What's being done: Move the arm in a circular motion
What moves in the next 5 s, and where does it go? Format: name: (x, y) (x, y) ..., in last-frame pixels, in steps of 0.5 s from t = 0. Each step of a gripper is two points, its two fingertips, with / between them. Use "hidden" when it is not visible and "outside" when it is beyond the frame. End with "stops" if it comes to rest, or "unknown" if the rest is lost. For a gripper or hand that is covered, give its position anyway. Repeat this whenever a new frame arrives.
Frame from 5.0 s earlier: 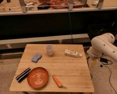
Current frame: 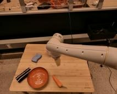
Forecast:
robot's right gripper: (58, 66)/(52, 54) (59, 65)/(53, 54) (61, 65)/(56, 53) (62, 64)/(58, 52) (65, 63)/(61, 51) (69, 63)/(65, 52) (71, 64)/(67, 52) (71, 64)/(66, 53) (72, 65)/(67, 54) (73, 67)/(67, 55) (71, 68)/(65, 56)

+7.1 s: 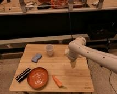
robot's right gripper: (72, 68)/(64, 58) (73, 61)/(65, 51) (77, 60)/(71, 49) (84, 70)/(78, 57) (85, 82)/(77, 67) (76, 82)/(68, 67) (66, 69)/(58, 58) (62, 59)/(54, 49) (70, 59)/(63, 49) (82, 62)/(76, 51) (93, 67)/(88, 55)

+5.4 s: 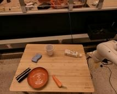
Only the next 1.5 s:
robot's right gripper: (93, 69)/(87, 56) (83, 71)/(76, 58) (70, 72)/(62, 59) (57, 69)/(48, 57)

